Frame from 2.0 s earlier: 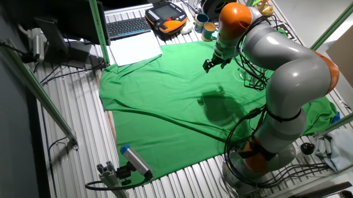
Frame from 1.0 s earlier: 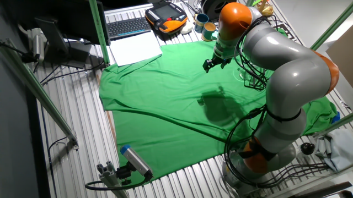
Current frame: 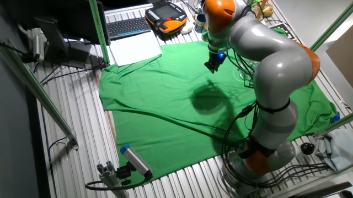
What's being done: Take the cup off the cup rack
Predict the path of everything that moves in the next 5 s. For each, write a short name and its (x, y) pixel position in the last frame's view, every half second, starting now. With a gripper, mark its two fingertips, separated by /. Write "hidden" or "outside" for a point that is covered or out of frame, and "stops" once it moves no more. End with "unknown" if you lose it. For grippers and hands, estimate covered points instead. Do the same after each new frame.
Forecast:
gripper: (212, 72)/(215, 70) (213, 70)/(214, 70) (210, 66)/(211, 66) (208, 65)/(209, 65) (208, 63)/(209, 64) (209, 61)/(210, 62) (210, 55)/(212, 56) stops

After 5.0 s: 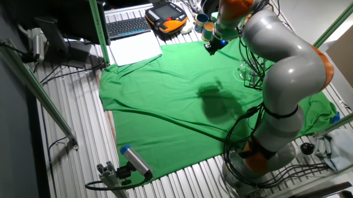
gripper: (210, 54)/(212, 53) (211, 54)/(212, 53) (211, 54)/(212, 53) (214, 50)/(215, 49) (220, 47)/(221, 46) (228, 45)/(229, 44) (234, 44)/(236, 43) (237, 47)/(241, 44) (241, 51)/(247, 46) (241, 54)/(246, 50) (241, 57)/(247, 52)

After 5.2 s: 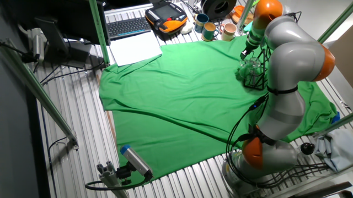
clear glass cup: (247, 70) (247, 70) (247, 70) (248, 70) (250, 66) (252, 62) (252, 58) (249, 55) (239, 60) (230, 67) (227, 70)
gripper: (242, 58)/(247, 53) (242, 60)/(247, 55) (241, 62)/(246, 57) (242, 62)/(245, 59) (243, 60)/(245, 59) (245, 55)/(247, 54) (246, 50)/(248, 49) (243, 47)/(245, 45) (234, 50)/(237, 49) (225, 57)/(228, 56) (222, 62)/(225, 61)

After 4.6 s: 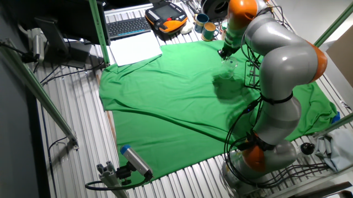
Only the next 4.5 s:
clear glass cup: (228, 68) (227, 71) (226, 74) (226, 73) (227, 73) (224, 77) stops
gripper: (224, 58)/(227, 57) (222, 62)/(225, 62) (222, 64)/(225, 63) (222, 64)/(225, 63) (222, 64)/(225, 63) (219, 68)/(222, 67) (217, 69)/(222, 68) (218, 67)/(227, 64) (226, 63)/(231, 62) (233, 59)/(233, 59)

